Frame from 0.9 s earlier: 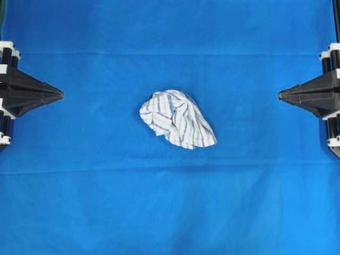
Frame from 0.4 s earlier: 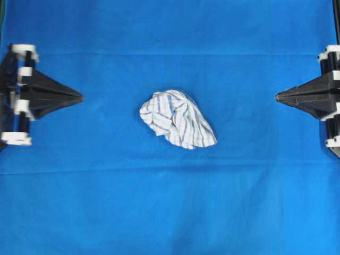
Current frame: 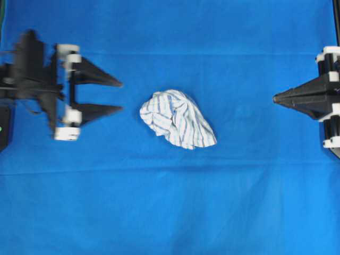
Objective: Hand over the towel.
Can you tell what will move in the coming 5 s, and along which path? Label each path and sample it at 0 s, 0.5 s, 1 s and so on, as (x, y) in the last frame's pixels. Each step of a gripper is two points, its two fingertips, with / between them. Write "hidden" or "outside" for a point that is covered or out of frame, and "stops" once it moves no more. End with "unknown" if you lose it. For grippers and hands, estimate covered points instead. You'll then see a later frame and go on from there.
blue-striped white towel: (178, 119) (178, 119) (178, 119) (182, 120) (179, 111) (176, 102) (170, 99) (163, 99) (156, 99) (155, 99) (164, 99)
left gripper: (122, 84)/(122, 108) (156, 92)/(159, 119) (161, 96)/(163, 123) (160, 109)/(161, 114) (158, 105)/(159, 109) (156, 100)/(156, 104) (156, 98)/(156, 102) (157, 98)/(157, 102) (158, 98)/(158, 102) (154, 95)/(154, 103) (127, 76)/(126, 109)
right gripper: (273, 98)/(273, 100) (266, 101)/(266, 104) (262, 103)/(262, 105) (262, 103)/(262, 106) (261, 102)/(261, 104) (260, 100)/(260, 103) (237, 99)/(237, 103) (199, 98)/(199, 104) (160, 97)/(160, 106) (145, 98)/(145, 105) (156, 98)/(156, 105)

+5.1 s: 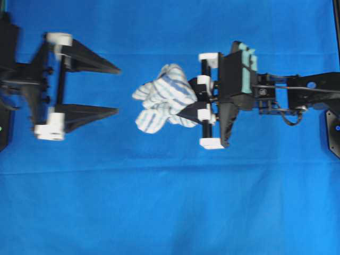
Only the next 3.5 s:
blue-striped white towel: (166, 99) (179, 99) (166, 109) (166, 112) (163, 113) (155, 114) (152, 115) (152, 115)
left gripper: (120, 71)/(118, 110) (93, 71)/(92, 110) (95, 72)/(93, 111) (96, 72)/(95, 112) (97, 73)/(96, 112) (97, 73)/(96, 112) (99, 73)/(98, 113) (72, 71)/(70, 110)
right gripper: (158, 98)/(158, 105) (173, 98)/(173, 105) (158, 106)/(158, 112) (159, 108)/(158, 114) (165, 96)/(164, 123) (184, 81)/(183, 109) (201, 74)/(201, 102) (243, 69)/(243, 98)

